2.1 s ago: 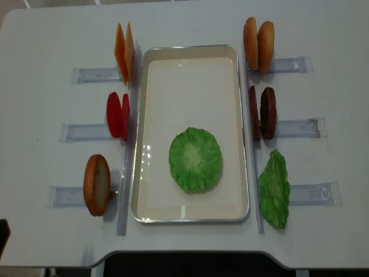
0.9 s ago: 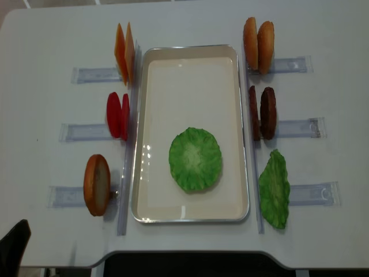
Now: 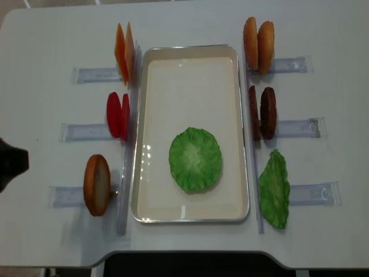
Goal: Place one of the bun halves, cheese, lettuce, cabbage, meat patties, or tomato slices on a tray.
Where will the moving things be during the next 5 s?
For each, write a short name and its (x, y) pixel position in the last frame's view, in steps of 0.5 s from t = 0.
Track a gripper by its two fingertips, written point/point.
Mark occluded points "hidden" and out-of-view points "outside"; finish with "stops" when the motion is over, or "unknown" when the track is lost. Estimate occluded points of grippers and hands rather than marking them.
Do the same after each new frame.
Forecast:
black robot gripper: (28, 163)/(0, 163) (35, 114)/(1, 117) (54, 105)/(21, 107) (72, 96)/(41, 97) (91, 87)/(61, 87) (127, 99)/(98, 100) (139, 104)/(112, 105) (142, 108)/(115, 108) (143, 119)/(120, 118) (133, 121)/(123, 120) (128, 122)/(122, 121)

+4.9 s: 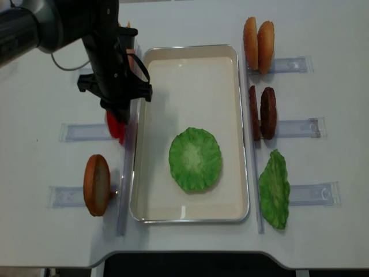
red tomato slice: (122, 120) (131, 113) (140, 107) (153, 108) (170, 118) (183, 128) (194, 136) (201, 144) (202, 149) (201, 152) (199, 154)
black robot gripper: (127, 123)/(121, 122) (133, 116)/(127, 116) (139, 108)/(134, 109) (150, 107)/(145, 110) (167, 117)/(161, 122) (179, 126)/(174, 132) (189, 135)/(184, 141) (196, 143)/(191, 149) (196, 147)/(191, 153) (191, 149)/(183, 154) (181, 148)/(166, 152)

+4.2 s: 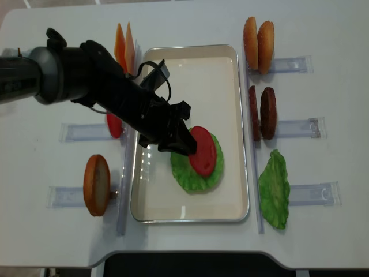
red tomato slice: (202, 151) (200, 153) (198, 155) stops
black robot gripper: (196, 149)/(191, 155) (186, 149)/(175, 153) (176, 148)/(158, 151) (166, 147)/(141, 149) (132, 128)/(106, 128) (97, 109)/(69, 107) (42, 97)/(12, 101) (18, 130)/(0, 132) outside outside outside

